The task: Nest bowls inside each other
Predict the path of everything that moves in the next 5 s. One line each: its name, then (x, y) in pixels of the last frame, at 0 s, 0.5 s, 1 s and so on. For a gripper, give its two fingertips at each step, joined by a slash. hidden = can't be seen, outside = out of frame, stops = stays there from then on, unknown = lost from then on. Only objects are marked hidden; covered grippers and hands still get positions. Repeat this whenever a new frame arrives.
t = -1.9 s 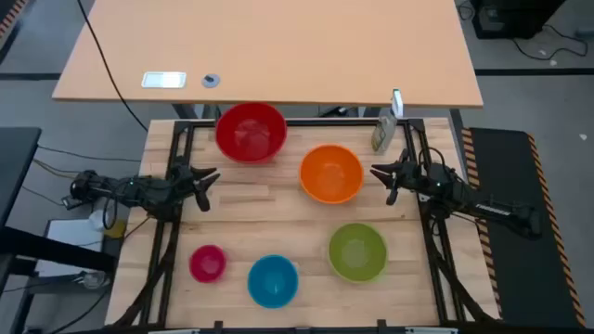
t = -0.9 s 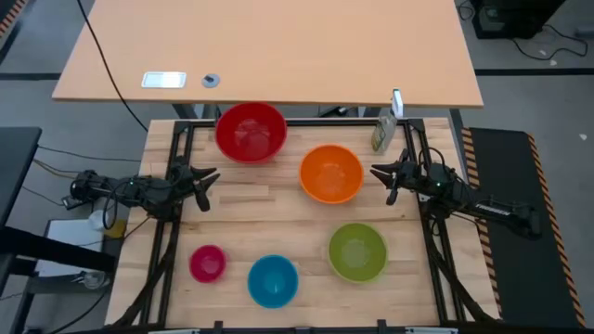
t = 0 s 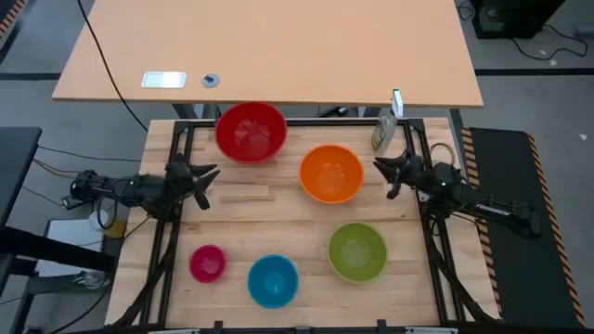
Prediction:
orange bowl: (331, 173) (331, 173) (331, 173) (331, 173) (331, 173) (308, 160) (284, 146) (261, 132) (252, 126) (255, 132) (255, 132)
robot's left gripper: (216, 165)/(219, 169) (212, 158)/(214, 161) (210, 154)/(211, 156) (224, 150)/(227, 152) (217, 147)/(225, 153) (218, 151)/(225, 156) (219, 148)/(226, 154) (222, 151)/(228, 156) (224, 154)/(230, 159) stops
robot's right gripper: (374, 161)/(375, 158) (400, 139)/(399, 138) (385, 141)/(385, 141) (364, 161)/(367, 160) (355, 172)/(368, 167) (351, 176)/(352, 176) (320, 157)/(320, 157) (283, 121)/(284, 121) (269, 110)/(271, 109) (269, 106)/(278, 103) (276, 100)/(285, 97)

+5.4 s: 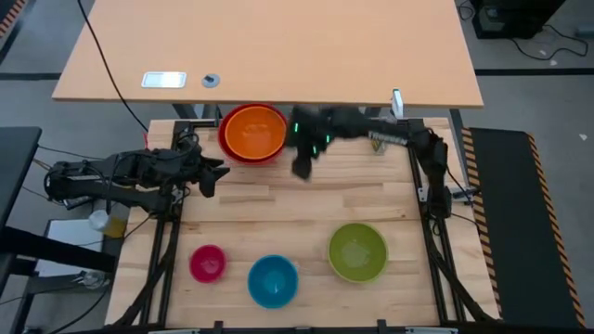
green bowl: (357, 252) (357, 252) (357, 252) (328, 217) (278, 159) (252, 131) (255, 135) stops
robot's left gripper: (223, 162)/(229, 168) (223, 161)/(229, 167) (223, 160)/(229, 166) (223, 160)/(229, 166) (225, 158)/(230, 164) (225, 158)/(230, 164) (243, 182)/(248, 189) (258, 206)/(264, 212) (259, 242)/(263, 251) (263, 253)/(270, 260) (266, 255)/(268, 258)
robot's right gripper: (292, 173)/(296, 163) (335, 225)/(333, 213) (360, 231)/(359, 221) (338, 215)/(338, 213) (293, 148)/(294, 147) (271, 114)/(272, 113) (273, 112)/(280, 110) (283, 133)/(289, 126) (299, 180)/(304, 171) (315, 202)/(322, 194) (319, 191)/(325, 183)

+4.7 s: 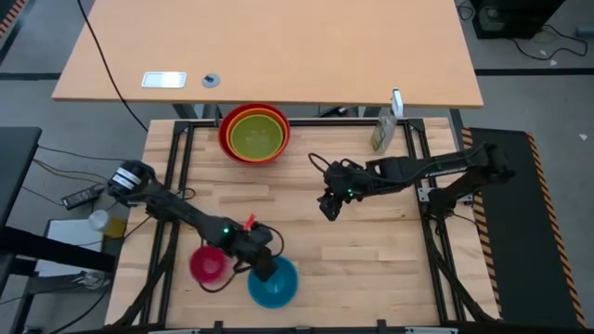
blue bowl: (273, 281) (278, 269) (268, 209) (258, 148) (256, 137) stops
robot's left gripper: (263, 253)/(270, 261) (269, 248)/(269, 248) (262, 166)/(262, 166) (240, 130)/(241, 130) (241, 130)/(241, 130) (234, 127)/(244, 128) (239, 172)/(244, 179) (226, 226)/(230, 235) (214, 240)/(218, 250) (211, 243)/(211, 253) (211, 243)/(212, 253)
robot's right gripper: (318, 200)/(324, 192) (320, 182)/(326, 174) (320, 155)/(327, 148) (322, 137)/(328, 130) (323, 134)/(329, 127) (323, 135)/(328, 128) (322, 137)/(326, 131) (313, 156)/(316, 149) (310, 162)/(314, 155) stops

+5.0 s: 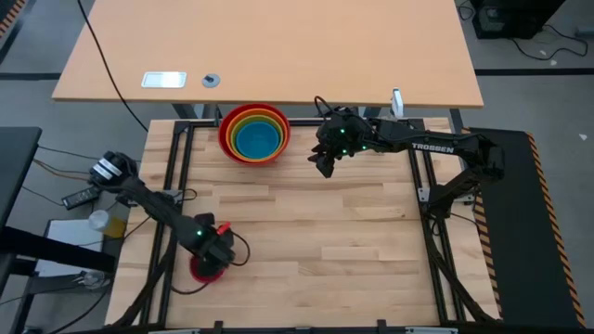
small pink bowl: (208, 264) (214, 268) (237, 238) (257, 166) (258, 156) (259, 145) stops
robot's left gripper: (211, 243)/(212, 253) (214, 252)/(214, 252) (232, 225)/(232, 225) (247, 160)/(247, 160) (250, 139)/(250, 139) (244, 139)/(254, 140) (248, 119)/(256, 124) (238, 142)/(243, 147) (211, 138)/(214, 143) (203, 139)/(204, 144) (208, 147)/(210, 151)
robot's right gripper: (308, 160)/(311, 153) (307, 158)/(310, 151) (307, 155)/(311, 148) (310, 155)/(313, 148) (310, 154)/(313, 146) (310, 154)/(313, 147) (311, 152)/(315, 145) (332, 136)/(334, 131) (365, 136)/(366, 132) (377, 144)/(378, 142) (379, 152)/(380, 150)

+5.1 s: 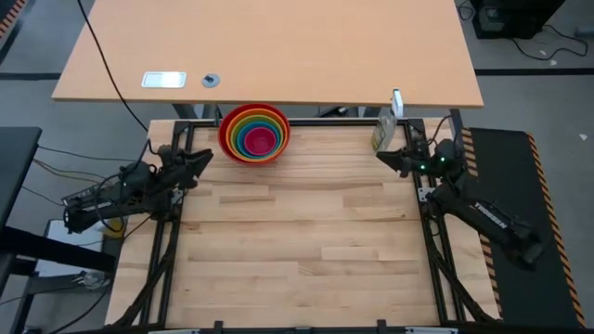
robot's left gripper: (210, 150)/(212, 154) (219, 166)/(220, 170) (221, 182)/(223, 186) (219, 180)/(222, 184) (217, 170)/(221, 176) (212, 155)/(217, 161) (233, 179)/(233, 188) stops
robot's right gripper: (377, 154)/(377, 153) (374, 160)/(373, 159) (374, 156)/(374, 155) (372, 162)/(373, 158) (372, 161)/(373, 157) (372, 161)/(373, 157) (372, 161)/(373, 157) (378, 167)/(378, 162) (381, 168)/(381, 163) (377, 174)/(377, 169) (377, 175)/(376, 170)

